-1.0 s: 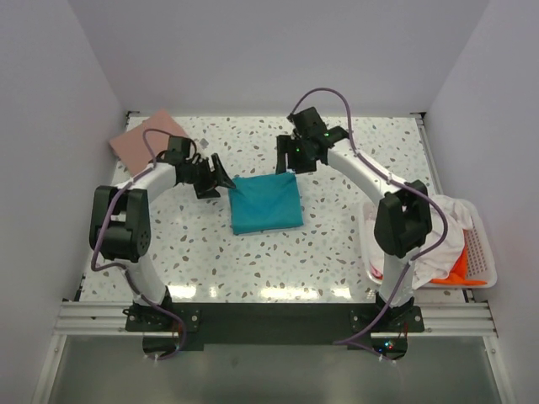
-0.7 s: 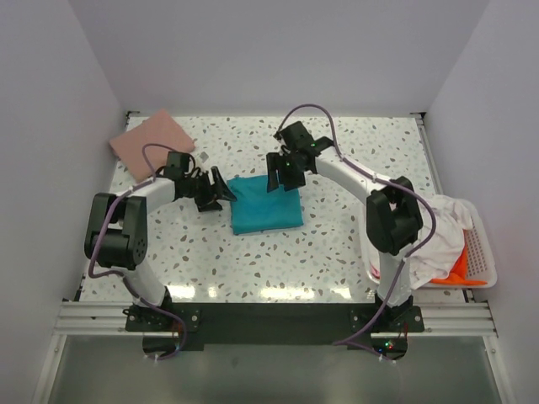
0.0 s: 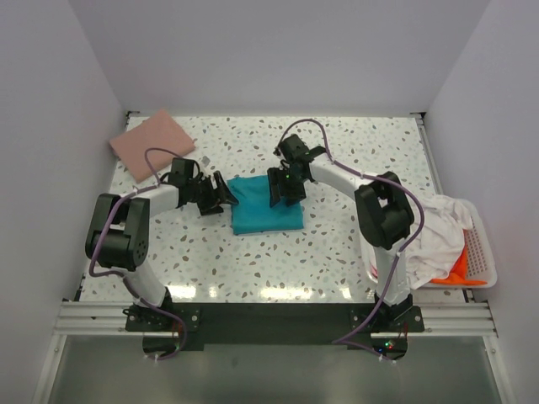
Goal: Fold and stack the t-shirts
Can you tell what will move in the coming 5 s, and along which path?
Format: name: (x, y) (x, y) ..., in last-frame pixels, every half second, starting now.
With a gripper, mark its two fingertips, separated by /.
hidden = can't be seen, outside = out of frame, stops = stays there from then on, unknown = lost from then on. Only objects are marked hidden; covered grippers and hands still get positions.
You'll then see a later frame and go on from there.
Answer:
folded teal t-shirt: (266, 204) (266, 203) (265, 201) (248, 182) (224, 160) (196, 143) (174, 133) (162, 134) (157, 140) stops
robot's left gripper: (223, 210)/(237, 202) (233, 203)/(246, 197) (241, 197)/(241, 197) (227, 170)/(227, 170) (212, 147)/(212, 147) (173, 128)/(174, 128) (153, 121)/(153, 121) (133, 125)/(133, 125) (126, 143)/(126, 143) (121, 146)/(121, 146) (112, 162)/(130, 144)
robot's right gripper: (271, 205)/(286, 204) (271, 206)/(286, 205) (271, 206)/(285, 205) (273, 207)/(288, 205) (272, 196)/(287, 194) (271, 196)/(286, 194) (269, 195)/(285, 194) (268, 195)/(283, 194) (267, 195)/(282, 194) (266, 195)/(282, 194) (269, 199)/(285, 198)

